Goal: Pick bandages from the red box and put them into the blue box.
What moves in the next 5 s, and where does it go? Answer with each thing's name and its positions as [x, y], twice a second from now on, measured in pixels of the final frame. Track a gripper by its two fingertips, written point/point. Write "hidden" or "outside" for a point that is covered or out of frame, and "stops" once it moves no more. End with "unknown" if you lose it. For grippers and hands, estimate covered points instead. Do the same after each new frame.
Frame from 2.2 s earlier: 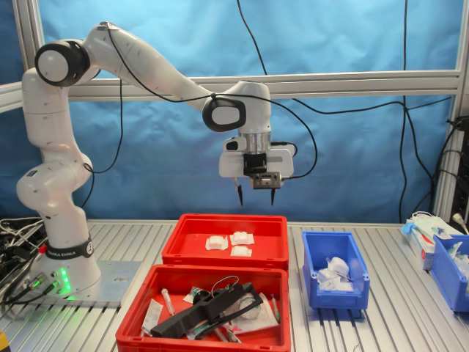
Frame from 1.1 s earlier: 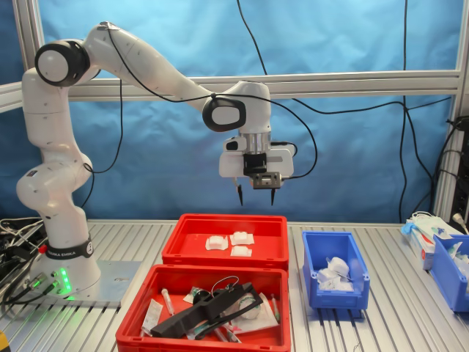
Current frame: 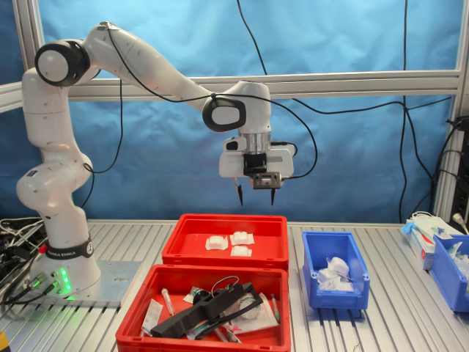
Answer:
gripper: [244, 201]/[272, 200] [244, 201]/[272, 200] [244, 201]/[272, 200] [244, 200]/[272, 200] [234, 201]/[260, 201] [219, 210]/[243, 209] [212, 223]/[235, 223] [211, 234]/[233, 234] [206, 236]/[227, 236] [206, 236]/[228, 236] [207, 241]/[228, 240]

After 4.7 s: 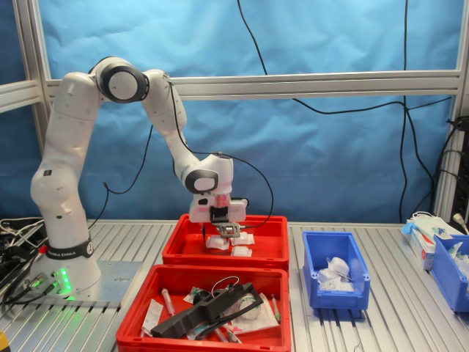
white wrapped bandage: [217, 243] [219, 243] [220, 244] [222, 244] [226, 242] [235, 229] [256, 207] [284, 213] [312, 218] [335, 223] [337, 225]
gripper: [206, 239]/[228, 238] [207, 241]/[229, 240] [215, 240]/[228, 240] [221, 239]/[226, 239] [227, 239]/[230, 238] [233, 227]/[236, 227] [256, 197]/[259, 197] [290, 185]/[294, 184] [323, 203]/[327, 202] [335, 221]/[339, 221] [337, 224]/[341, 224]

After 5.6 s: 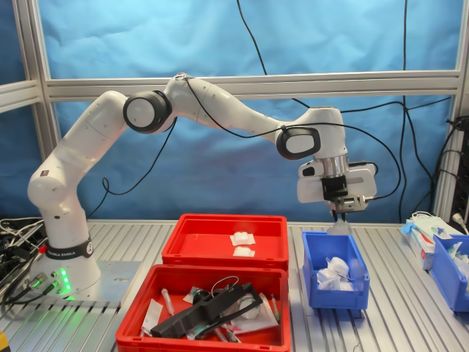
white wrapped bandage: [340, 228] [338, 269] stops
gripper: [338, 223]/[342, 222] [333, 223]/[349, 222] [327, 218]/[355, 215] [324, 190]/[352, 184] [300, 174]/[326, 168] [264, 183]/[291, 180] [247, 196]/[276, 195] [244, 200]/[273, 200] stops

